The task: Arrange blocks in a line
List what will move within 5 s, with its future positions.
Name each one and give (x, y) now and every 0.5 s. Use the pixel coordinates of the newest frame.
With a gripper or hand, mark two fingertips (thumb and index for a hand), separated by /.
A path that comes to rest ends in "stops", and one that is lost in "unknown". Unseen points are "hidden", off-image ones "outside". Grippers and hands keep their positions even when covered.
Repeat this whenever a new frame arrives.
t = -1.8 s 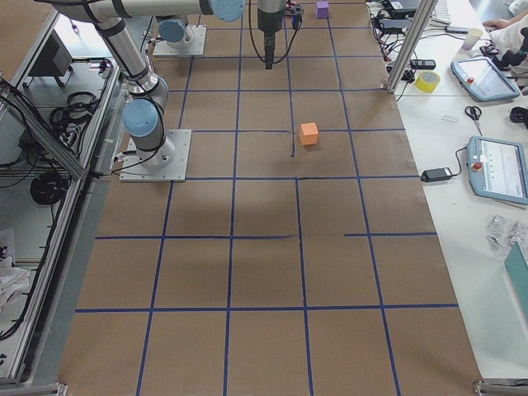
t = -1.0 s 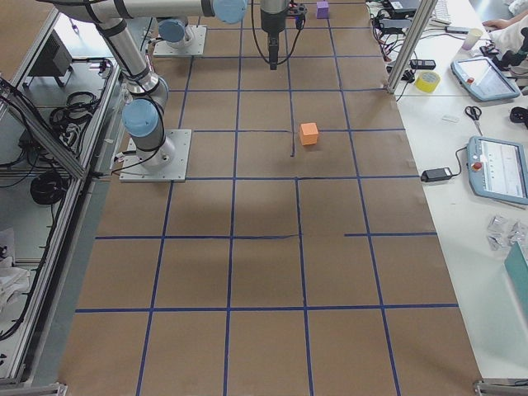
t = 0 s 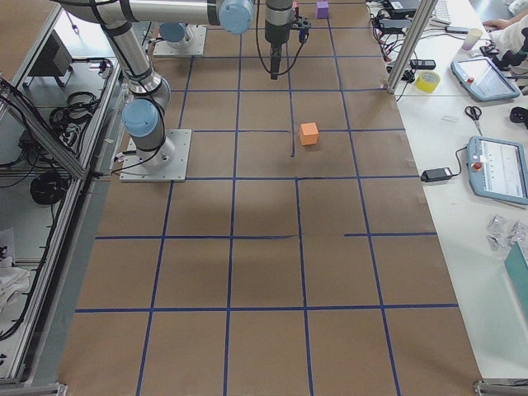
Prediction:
orange block: (309, 134) (309, 134) (309, 134) (309, 134) (309, 134) (309, 129) (310, 114) (311, 99) (310, 87) (305, 81) (303, 80)
human hand: (489, 28)/(483, 24) (485, 32)/(480, 33) (481, 36)/(476, 41) (478, 39)/(474, 48) outside outside outside outside outside (497, 12)/(493, 10) (493, 21)/(488, 18)
robot's right gripper: (276, 62)/(274, 79) (277, 65)/(275, 81) (296, 80)/(298, 97) (315, 103)/(319, 119) (315, 119)/(319, 135) (310, 127)/(313, 142) (317, 121)/(319, 130) (320, 96)/(321, 105) (311, 82)/(312, 91) (307, 77)/(307, 85) (304, 75)/(304, 82)

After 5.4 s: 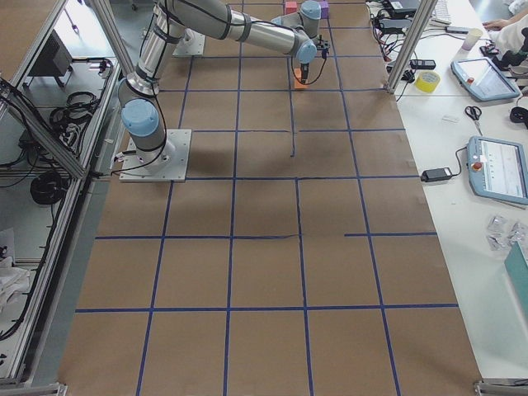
robot's left gripper: outside outside outside (293, 1)/(292, 11) (299, 26)/(300, 36) (309, 52)/(311, 61) (307, 65)/(306, 76) (304, 72)/(302, 83) (302, 75)/(300, 85) (305, 68)/(304, 75) (313, 37)/(315, 43)
robot's right gripper: (303, 73)/(303, 83) (305, 65)/(305, 78) (307, 51)/(307, 65) (296, 45)/(297, 60) (287, 53)/(288, 68) (291, 61)/(292, 78) (291, 60)/(293, 77) (293, 60)/(294, 76) (293, 60)/(294, 76) stops

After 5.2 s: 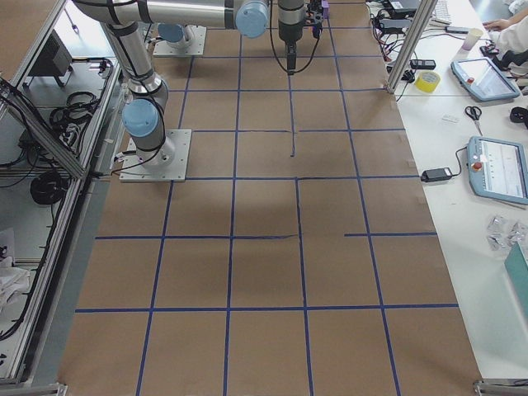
robot's left gripper: (313, 21)/(315, 27) outside/(306, 4) outside/(305, 3) (306, 0)/(306, 5) (307, 3)/(308, 8) (307, 7)/(308, 11) (305, 9)/(306, 14) (305, 10)/(306, 15) (305, 10)/(307, 15) (305, 6)/(307, 14) outside/(303, 2)
robot's right gripper: (290, 57)/(291, 74) (289, 57)/(290, 74) (289, 56)/(291, 73) (289, 59)/(291, 76) (289, 59)/(291, 76) (289, 59)/(291, 76) (289, 59)/(291, 75) (287, 55)/(288, 72) (281, 51)/(281, 68) (279, 52)/(280, 69) (272, 51)/(272, 68)

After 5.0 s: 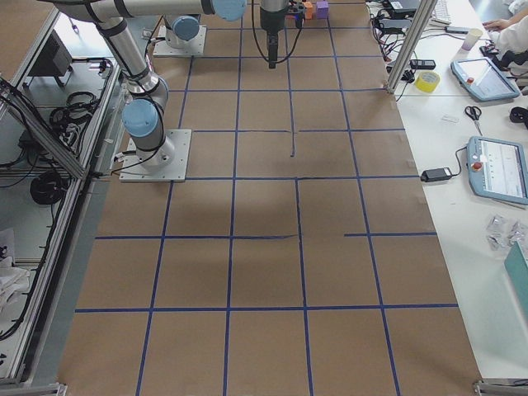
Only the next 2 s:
robot's left gripper: outside/(304, 4) outside outside outside outside

